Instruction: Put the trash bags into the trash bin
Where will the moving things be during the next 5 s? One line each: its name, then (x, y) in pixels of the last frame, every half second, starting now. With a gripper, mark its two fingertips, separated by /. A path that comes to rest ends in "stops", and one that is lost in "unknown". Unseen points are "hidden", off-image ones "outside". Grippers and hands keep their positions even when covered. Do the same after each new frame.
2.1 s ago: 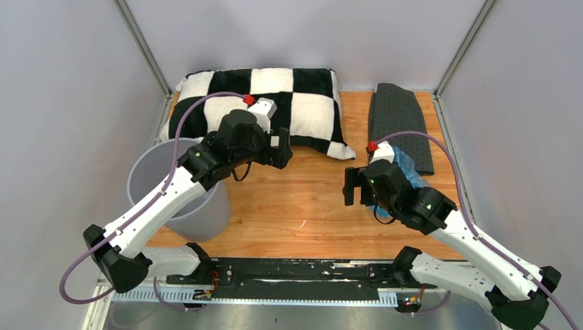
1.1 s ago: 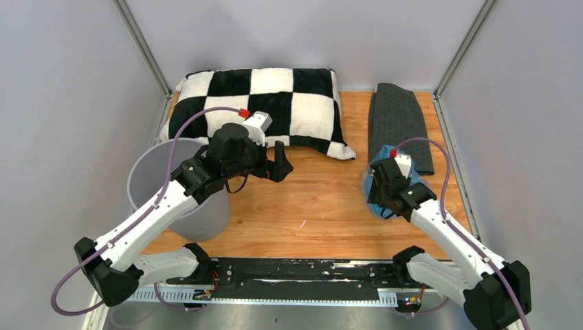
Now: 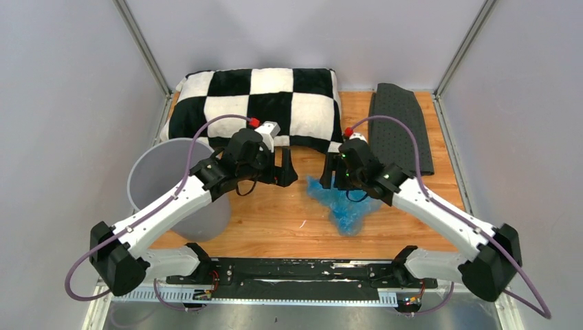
blue plastic trash bag: (344, 203) (342, 202) (340, 201) (331, 187) (329, 180) (324, 184) (317, 183) (313, 183) (305, 188) (300, 188) (300, 178)
robot's left gripper: (275, 171)/(297, 177) (310, 170)/(331, 181) (319, 181)/(335, 190) (295, 171)/(295, 171) (285, 161)/(286, 161) (288, 183)/(301, 189) (276, 164)/(297, 175) (284, 160)/(295, 167) (280, 169)/(280, 169) (281, 176)/(281, 176) (274, 146)/(274, 146)
robot's right gripper: (321, 181)/(340, 181) (362, 203)/(383, 209) (357, 202)/(369, 206) (366, 191)/(366, 191) (376, 191)/(376, 191) (365, 183)/(365, 183) (354, 164)/(354, 164) (350, 164)/(352, 164) (344, 178)/(363, 177) (328, 208)/(348, 207) (357, 172)/(357, 172)

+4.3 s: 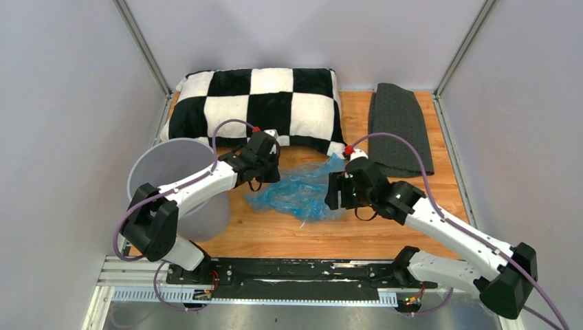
blue plastic trash bag: (299, 191) (302, 181) (289, 173) (283, 171) (292, 188) (296, 199) (298, 205) (301, 206) (311, 206) (317, 206) (320, 199)
robot's left gripper: (279, 178)/(279, 178) (280, 165)/(280, 165) (276, 140)/(276, 140) (283, 147)/(283, 147) (310, 206)/(310, 206) (320, 220)/(320, 220) (327, 222)/(328, 222) (326, 216)/(335, 221) (296, 190)/(311, 196) (275, 190)/(290, 195) (287, 191)/(287, 191)
robot's right gripper: (327, 199)/(345, 196) (346, 199)/(346, 199) (339, 155)/(354, 155) (317, 183)/(333, 184) (339, 178)/(358, 181) (333, 205)/(351, 209) (327, 203)/(342, 207) (333, 206)/(333, 206) (349, 204)/(349, 204) (353, 205)/(353, 205) (355, 202)/(355, 202)

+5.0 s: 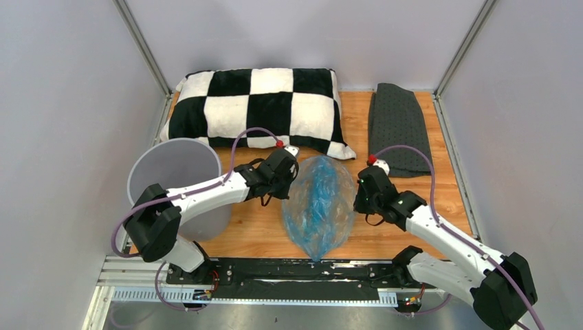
blue plastic trash bag: (318, 206) (361, 79) (320, 185) (318, 190) (314, 193) (310, 198) (310, 200) (312, 202) (312, 199) (311, 200) (322, 184)
robot's left gripper: (287, 192)/(287, 192) (305, 83)/(305, 83) (285, 184)/(285, 184) (275, 149)/(275, 149) (284, 137)/(284, 137) (287, 140)/(287, 140) (294, 142)/(294, 142) (297, 143)/(297, 143) (276, 136)/(300, 146) (220, 146)/(248, 151) (215, 169)/(234, 171)
robot's right gripper: (355, 203)/(355, 203) (404, 86)/(404, 86) (359, 179)/(359, 179) (374, 161)/(374, 161) (367, 165)/(367, 165) (351, 185)/(369, 174) (333, 191)/(349, 172) (310, 183)/(314, 177) (322, 155)/(322, 155) (336, 135)/(336, 135) (343, 125)/(343, 125)

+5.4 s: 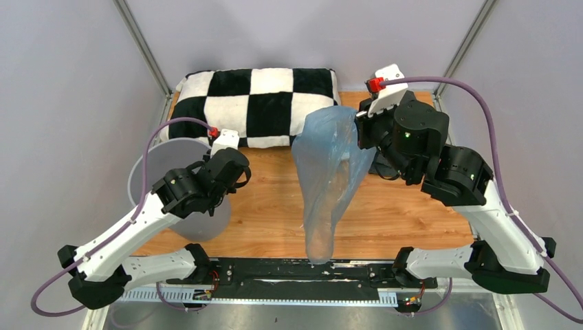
blue plastic trash bag: (331, 170) (346, 163) (361, 159) (375, 159) (392, 154) (405, 150) (411, 147) (374, 146) (320, 137) (290, 140) (305, 149)
grey trash bin: (179, 188) (201, 184) (239, 178) (273, 171) (294, 171) stops
robot's left gripper: (221, 174)/(230, 175) (237, 175)/(238, 175) (278, 175)/(279, 175) (316, 178)/(317, 178) (327, 172)/(337, 177) (304, 150)/(319, 157) (252, 136)/(270, 142) (226, 138)/(245, 143) (219, 138)/(239, 142) (202, 136)/(220, 137) (202, 115)/(227, 115)
robot's right gripper: (352, 113)/(352, 113) (360, 104)/(360, 104) (381, 89)/(381, 89) (409, 80)/(409, 80) (435, 64)/(435, 64) (440, 39)/(440, 39) (365, 24)/(365, 24) (308, 18)/(308, 18) (307, 18)/(307, 18) (345, 57)/(345, 57) (366, 57)/(366, 57)

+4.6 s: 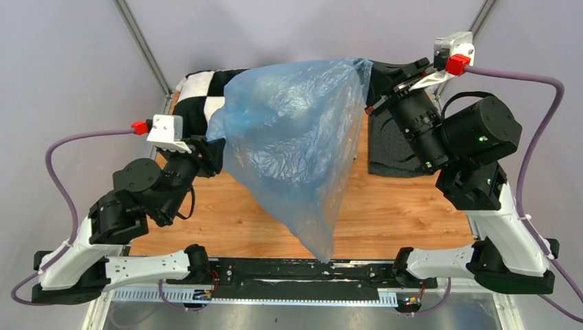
blue plastic trash bag: (293, 144) (309, 151) (316, 155) (315, 159) (313, 160) (309, 160) (305, 159) (305, 159) (307, 159) stops
robot's left gripper: (208, 135)/(225, 137) (198, 96)/(224, 94) (264, 85)/(284, 85) (285, 139)/(295, 140) (265, 130)/(287, 130) (239, 107)/(267, 109) (267, 120)/(297, 135) (290, 137)/(318, 155) (295, 141)/(295, 141) (289, 133)/(304, 141) (306, 149)/(323, 161)
robot's right gripper: (355, 59)/(355, 59) (365, 60)/(365, 60) (348, 70)/(348, 70) (336, 62)/(336, 62) (331, 60)/(331, 60) (316, 67)/(316, 67) (312, 66)/(312, 66) (312, 66)/(312, 66) (315, 68)/(315, 68) stops

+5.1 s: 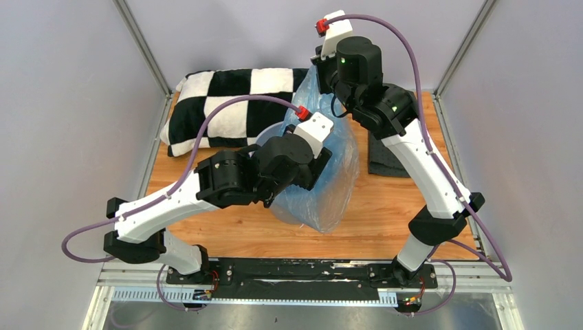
blue plastic trash bag: (312, 157) (311, 155) (303, 143) (296, 137) (293, 139) (292, 139) (292, 140) stops
robot's left gripper: (304, 152)/(322, 165) (300, 158)/(304, 160) (254, 119)/(254, 119) (256, 108)/(256, 108) (255, 114)/(255, 114) (255, 114)/(255, 114) (257, 116)/(257, 116) (264, 121)/(264, 121) (262, 123)/(262, 123) stops
robot's right gripper: (319, 67)/(319, 67) (319, 67)/(319, 67) (315, 73)/(321, 71) (307, 91)/(336, 78) (339, 134)/(361, 127) (322, 142)/(331, 138) (326, 144)/(336, 140) (303, 121)/(325, 112) (276, 127)/(298, 115) (276, 137)/(297, 125) (266, 135)/(285, 124)

